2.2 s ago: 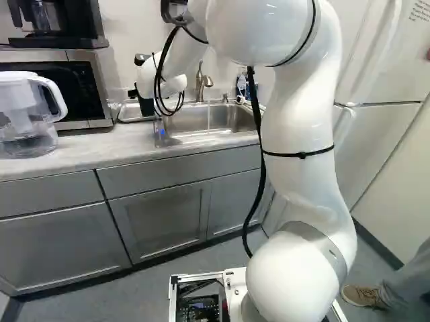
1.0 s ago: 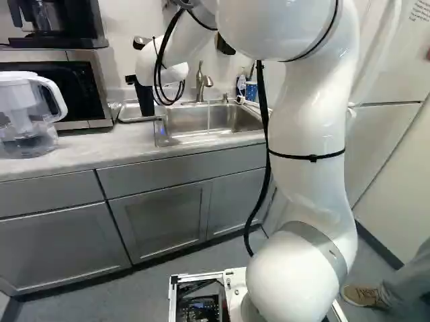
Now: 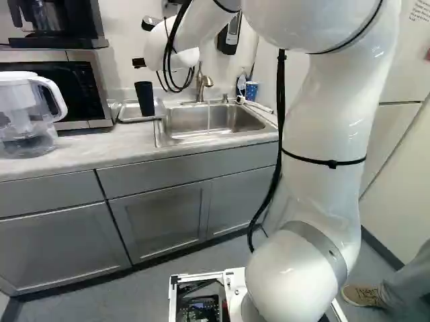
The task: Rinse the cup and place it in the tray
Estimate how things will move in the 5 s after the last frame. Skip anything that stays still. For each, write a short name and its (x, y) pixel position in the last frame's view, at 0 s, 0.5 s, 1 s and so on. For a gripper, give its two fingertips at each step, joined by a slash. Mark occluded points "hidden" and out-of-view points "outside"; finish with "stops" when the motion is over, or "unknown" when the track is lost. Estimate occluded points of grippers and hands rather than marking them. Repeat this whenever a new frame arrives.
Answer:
robot gripper: (137, 66)/(174, 68) (148, 65)/(186, 66) (161, 64)/(198, 64) (171, 58)/(208, 57) (177, 51)/(212, 51) (181, 51)/(214, 52) (181, 52)/(214, 53) (181, 54)/(214, 54) (181, 55)/(214, 55) (181, 57)/(213, 57) (179, 58)/(210, 58)

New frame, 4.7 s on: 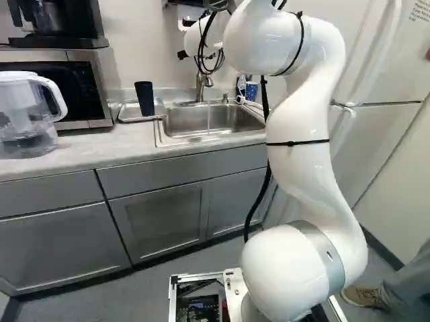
robot gripper: (181, 58)/(213, 58) (177, 58)/(208, 58) (176, 58)/(208, 58) (176, 58)/(208, 59) (177, 59)/(208, 60) (177, 61)/(209, 62) (177, 64)/(209, 65) (177, 66)/(209, 66) (176, 66)/(208, 66) (175, 67)/(208, 67) (173, 70)/(207, 70)

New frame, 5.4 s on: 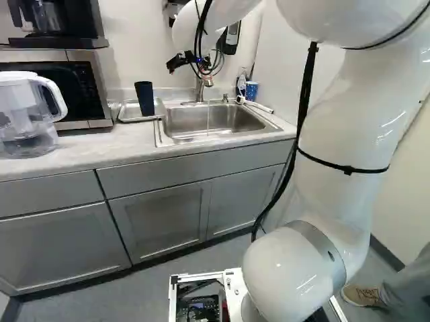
robot gripper: (171, 73)/(206, 74) (177, 82)/(213, 81) (183, 86)/(219, 84) (189, 89)/(225, 87) (189, 82)/(225, 82) (186, 70)/(222, 70) (182, 57)/(219, 59) (181, 51)/(217, 54) (181, 50)/(216, 53) (180, 52)/(214, 54) (178, 54)/(212, 56)

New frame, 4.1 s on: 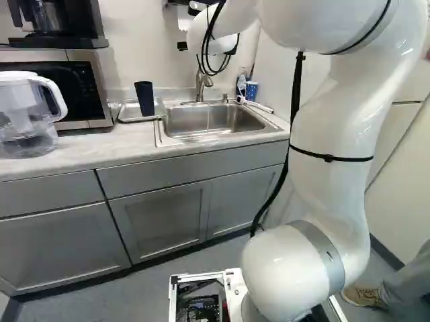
robot gripper: (181, 50)/(216, 52) (179, 52)/(213, 54) (178, 55)/(211, 56) (177, 57)/(209, 58) (177, 57)/(209, 58) (177, 57)/(209, 58) (177, 57)/(209, 58) (177, 57)/(209, 58) (177, 58)/(209, 59) stops

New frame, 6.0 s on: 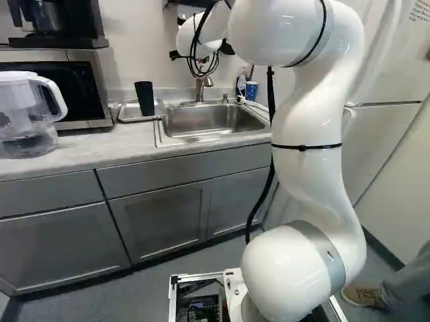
robot gripper: (173, 59)/(206, 60) (170, 64)/(204, 65) (167, 70)/(203, 70) (171, 80)/(208, 82) (182, 91)/(218, 89) (187, 95)/(224, 93) stops

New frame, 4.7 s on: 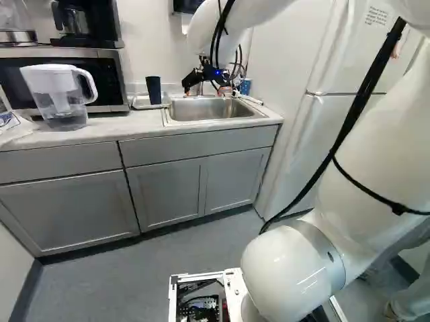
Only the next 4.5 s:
robot gripper: (187, 95)/(224, 93) (187, 95)/(224, 93) (187, 96)/(224, 94) (189, 100)/(226, 100) (191, 105)/(229, 107) (195, 113)/(234, 117) (202, 123)/(242, 129) (209, 134)/(251, 144) (214, 142)/(256, 156) (217, 148)/(260, 164)

